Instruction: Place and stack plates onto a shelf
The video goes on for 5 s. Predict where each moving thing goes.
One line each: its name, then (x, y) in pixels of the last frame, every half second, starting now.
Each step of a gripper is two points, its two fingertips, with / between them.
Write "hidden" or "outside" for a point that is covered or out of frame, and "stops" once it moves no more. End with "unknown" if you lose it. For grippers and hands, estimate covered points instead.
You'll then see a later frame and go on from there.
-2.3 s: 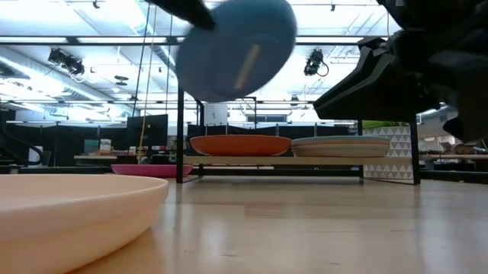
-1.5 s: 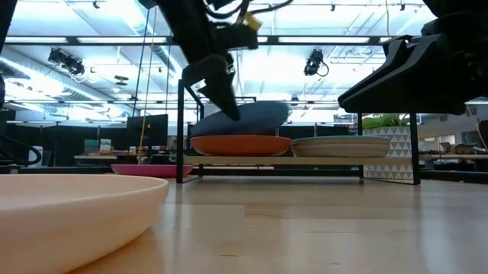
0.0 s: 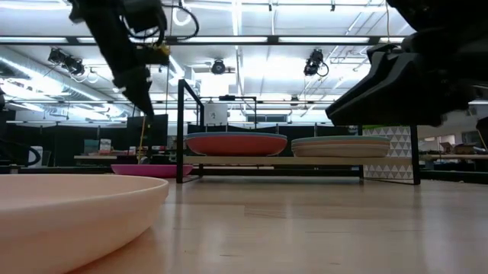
magenta plate: (152, 170) (152, 170) (145, 171) (133, 172) (126, 172) (125, 172) (117, 172) (120, 146) (139, 105) (168, 92) (204, 97)
robot's left gripper: (153, 121)/(154, 122) (143, 150)/(146, 151) (132, 169)/(136, 171) (110, 184)/(114, 184) (114, 165)/(117, 162) (120, 161)/(120, 163) (114, 179)/(113, 181) (122, 151)/(122, 151) (147, 99)/(147, 99) (181, 76)/(181, 76) (218, 69)/(218, 69)
robot's right gripper: (330, 122)/(326, 117) (330, 120)/(326, 115) (329, 118)/(325, 113) (329, 118)/(325, 113) (325, 114)/(321, 108) (319, 111)/(315, 106) stops

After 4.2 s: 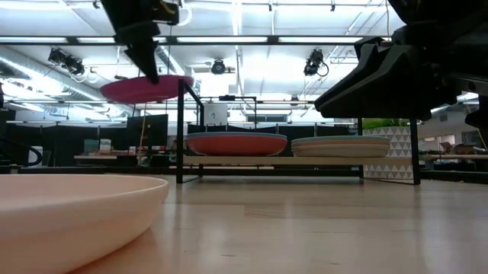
magenta plate: (146, 89) (183, 94) (219, 99) (244, 110) (237, 130) stops
robot's left gripper: (156, 89)/(157, 89) (193, 65)/(193, 65) (235, 74)/(235, 74) (238, 106)/(238, 106) (237, 120)/(236, 120) (238, 83)/(232, 68) (83, 70)/(56, 46) outside outside outside outside
robot's right gripper: (319, 114)/(315, 109) (318, 111)/(313, 106) (319, 113)/(315, 108) (321, 115)/(316, 110) (321, 115)/(316, 111) (322, 118)/(317, 113) (317, 117)/(312, 109) (280, 99)/(277, 91) (256, 103)/(254, 96) (254, 99)/(252, 92) (254, 98)/(252, 92)

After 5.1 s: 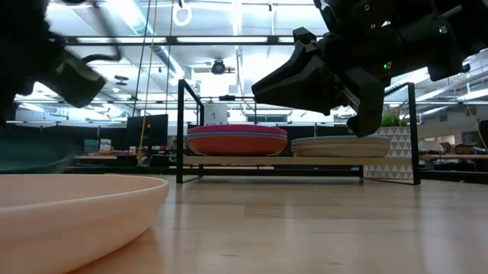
dark green plate: (19, 155) (53, 135) (98, 113) (186, 81) (244, 65) (251, 84) (239, 114) (238, 122) (237, 127) stops
robot's left gripper: outside outside (51, 81)/(51, 81) (148, 67)/(147, 67) (216, 48)/(216, 48) (237, 98)/(237, 98) (229, 113)/(229, 113) (229, 111)/(229, 112) (181, 114)/(171, 107) (142, 190)/(126, 190) (136, 189)/(134, 189)
robot's right gripper: (254, 98)/(252, 92) (254, 98)/(252, 92) (261, 101)/(258, 96) (295, 120)/(289, 115) (332, 113)/(324, 110) (355, 99)/(345, 97) (353, 100)/(344, 97) (351, 100)/(342, 97) (347, 100)/(339, 95) (318, 111)/(313, 104) (306, 114)/(301, 107)

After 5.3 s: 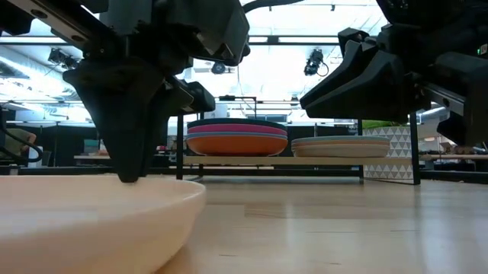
peach plate: (72, 227) (73, 215) (75, 203) (91, 163) (178, 114) (259, 46) (313, 41) (324, 59) (330, 91) (335, 121) (337, 136)
robot's left gripper: (133, 192)/(131, 192) (144, 199)/(137, 199) (130, 198)/(130, 198) (175, 137)/(175, 137) (213, 136)/(213, 136) (246, 110)/(246, 110) (289, 64)/(289, 64) (294, 80)/(294, 80) (305, 94)/(305, 94) (304, 115)/(304, 115) (300, 121)/(302, 120)
robot's right gripper: (305, 114)/(300, 107) (305, 114)/(300, 107) (309, 107)/(303, 101) (336, 83)/(327, 78) (369, 52)/(357, 49) (401, 43)/(391, 39) (421, 32)/(410, 30) (415, 40)/(404, 39) (409, 49)/(398, 47) (415, 49)/(404, 46) (416, 48)/(404, 46)

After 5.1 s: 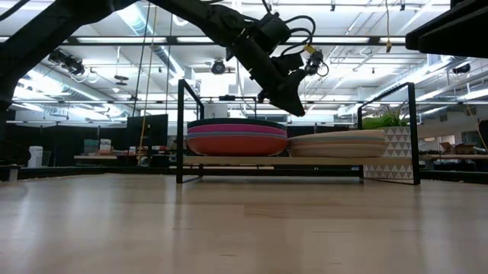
robot's left gripper: (300, 121)/(303, 120) (304, 98)/(307, 97) (295, 79)/(296, 79) (271, 66)/(271, 68) (245, 67)/(245, 70) (187, 47)/(187, 43) (149, 71)/(147, 66) (137, 95)/(132, 91) (122, 80)/(113, 76) (117, 96)/(109, 92) (119, 88)/(110, 84)
robot's right gripper: (416, 48)/(404, 46) (417, 48)/(408, 46) (383, 39)/(383, 38) (318, 95)/(316, 94) (293, 112)/(292, 110) (279, 117)/(278, 116) (278, 118)/(278, 116) (285, 112)/(285, 111) (316, 89)/(317, 89) (336, 122)/(336, 122) (373, 131)/(373, 131)

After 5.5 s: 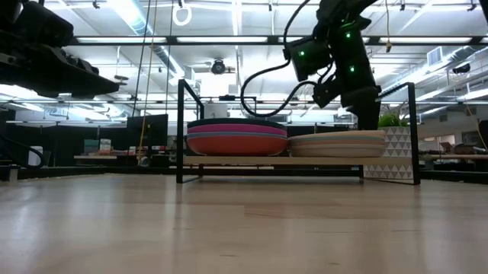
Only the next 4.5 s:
blue plate: (236, 141) (236, 141) (236, 141) (236, 141) (246, 140) stops
magenta plate: (236, 134) (236, 134) (236, 134) (236, 134) (246, 133) stops
dark green plate: (237, 127) (237, 127) (237, 127) (237, 127) (246, 126) stops
peach plate: (337, 139) (337, 138) (337, 138) (337, 138) (346, 138) stops
wooden shelf with black frame: (299, 149) (299, 149) (299, 149) (299, 149) (309, 149) stops
orange plate: (236, 145) (236, 145) (236, 145) (236, 145) (246, 145) stops
robot's left gripper: (118, 95)/(109, 91) (117, 96)/(108, 93) (117, 97)/(108, 94) (117, 98)/(108, 95) (119, 87)/(110, 83) (119, 89)/(110, 84) (119, 88)/(110, 84) (123, 78)/(115, 72) (124, 77)/(117, 72) (124, 77)/(117, 76)
robot's right gripper: (375, 139)/(375, 139) (378, 147)/(378, 146) (338, 101)/(338, 101) (339, 60)/(339, 60) (369, 59)/(369, 60) (403, 22)/(402, 23) (450, 0)/(448, 1) (453, 28)/(452, 28) (420, 48)/(419, 49) (408, 54)/(407, 55)

